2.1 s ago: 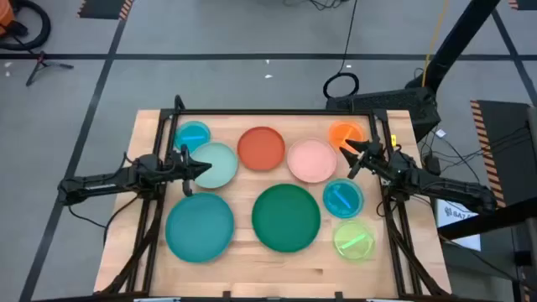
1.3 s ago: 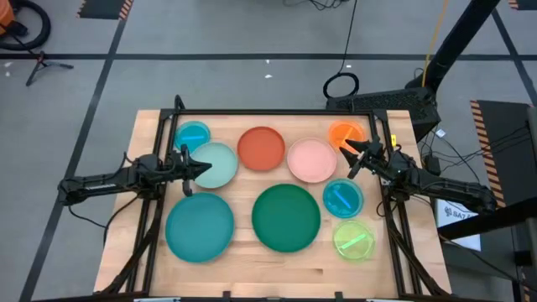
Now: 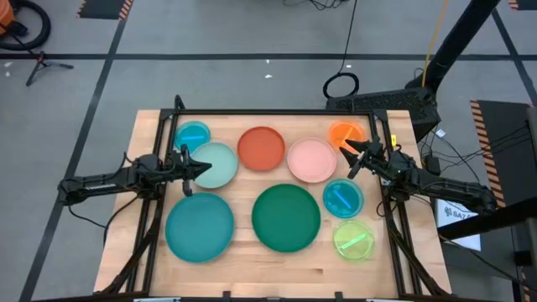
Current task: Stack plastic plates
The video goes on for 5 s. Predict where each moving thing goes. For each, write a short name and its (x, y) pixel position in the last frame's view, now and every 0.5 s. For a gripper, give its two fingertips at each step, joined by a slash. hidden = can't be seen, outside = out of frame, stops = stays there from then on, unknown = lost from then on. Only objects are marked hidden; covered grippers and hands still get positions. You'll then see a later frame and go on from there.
robot's left gripper: (212, 167)/(212, 167) (212, 167)/(212, 167) (212, 167)/(212, 167) (211, 165)/(211, 165) (208, 159)/(208, 159) (208, 158)/(208, 158) (207, 154)/(207, 154) (202, 149)/(202, 149) stops
robot's right gripper: (339, 149)/(344, 142) (339, 149)/(344, 142) (339, 149)/(344, 142) (339, 149)/(344, 142) (339, 148)/(344, 143) (339, 149)/(342, 144) (336, 153)/(337, 147) (313, 156)/(315, 149) (279, 165)/(281, 156) (245, 173)/(249, 165) (226, 186)/(230, 178)

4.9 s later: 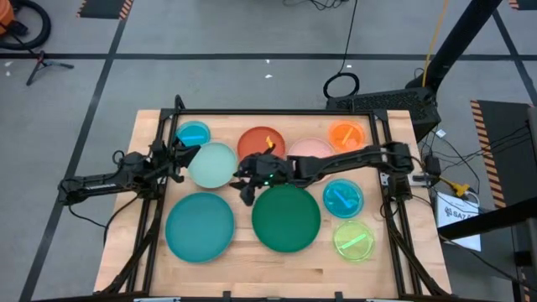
large teal plate: (200, 227) (200, 227) (200, 227) (200, 227) (200, 230) (199, 231) (199, 231) (198, 231) (204, 237) (208, 242) (225, 238)
robot's right gripper: (229, 184)/(233, 175) (219, 200)/(222, 191) (223, 196)/(227, 188) (225, 199)/(230, 190) (224, 202)/(229, 194) (221, 203)/(226, 195) (221, 205)/(226, 196) (222, 211)/(227, 203) (220, 208)/(222, 205) (218, 207)/(218, 207) (232, 214)/(233, 214)

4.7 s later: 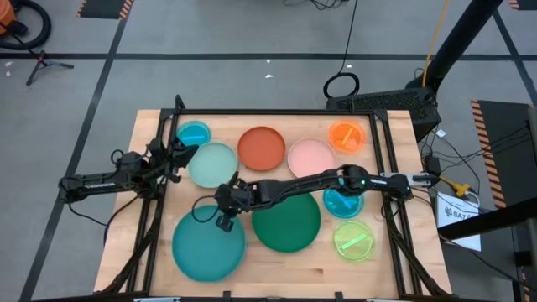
large teal plate: (209, 243) (236, 234) (263, 225) (282, 217) (286, 215) stops
robot's left gripper: (198, 147)/(198, 147) (198, 148)/(198, 148) (200, 149)/(200, 149) (199, 147)/(199, 147) (195, 140)/(195, 140) (189, 134)/(189, 134) (198, 140)/(198, 140) (174, 132)/(174, 132) (176, 133)/(176, 133) (178, 130)/(178, 130) (179, 129)/(179, 129)
robot's right gripper: (220, 207)/(220, 207) (251, 209)/(251, 209) (279, 191)/(279, 191) (296, 181)/(296, 181) (297, 182)/(299, 178) (294, 182)/(297, 175) (293, 185)/(295, 178) (290, 178)/(293, 172) (282, 155)/(287, 149) (284, 157)/(290, 153) (285, 166)/(291, 162)

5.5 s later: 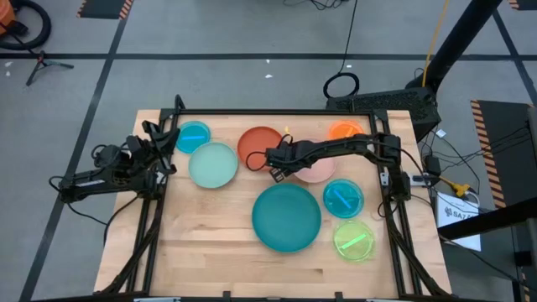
pink plate: (312, 160) (310, 154) (312, 152) (296, 171) (287, 195) (286, 206) (286, 215) (286, 223) (285, 221) (284, 219) (286, 217)
robot's right gripper: (286, 167)/(291, 163) (288, 165)/(289, 165) (294, 162)/(294, 162) (292, 188)/(292, 188) (284, 219)/(284, 218) (284, 222)/(284, 221) (283, 222)/(283, 217) (279, 218)/(280, 213) (281, 209)/(281, 207) (285, 205)/(285, 205) (299, 200)/(299, 200)

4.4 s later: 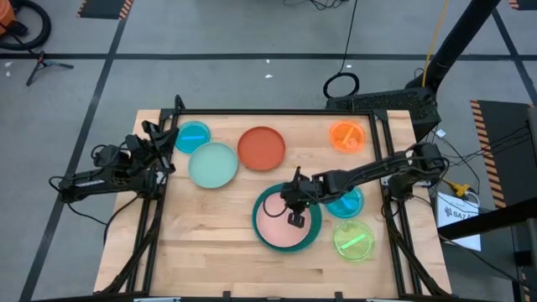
robot's left gripper: (179, 129)/(179, 129) (178, 129)/(178, 129) (178, 128)/(178, 128) (186, 133)/(186, 133) (222, 149)/(222, 149) (234, 168)/(234, 168) (219, 181)/(219, 181) (217, 180)/(222, 187) stops
robot's right gripper: (284, 206)/(284, 206) (297, 201)/(297, 200) (294, 200)/(294, 200) (291, 202)/(291, 202) (304, 185)/(304, 185) (315, 178)/(315, 178) (321, 179)/(321, 179) stops

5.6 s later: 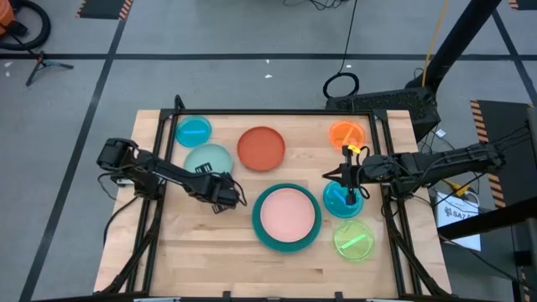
mint green plate: (208, 165) (238, 168) (271, 173) (288, 197) (288, 210) stops
robot's left gripper: (217, 185)/(217, 186) (237, 181)/(237, 182) (270, 196)/(270, 196) (281, 219)/(281, 219) (281, 225)/(281, 227) (281, 225)/(281, 228) (281, 221)/(280, 230) (262, 186)/(261, 195) (253, 173)/(253, 182) (233, 153)/(235, 162) (220, 138)/(224, 146)
robot's right gripper: (323, 175)/(323, 175) (323, 175)/(323, 175) (323, 175)/(323, 175) (323, 175)/(323, 175) (323, 175)/(323, 175) (323, 175)/(323, 175) (323, 175)/(323, 175) (323, 175)/(323, 175) (321, 170)/(321, 170) (305, 160)/(305, 160) (283, 139)/(283, 139)

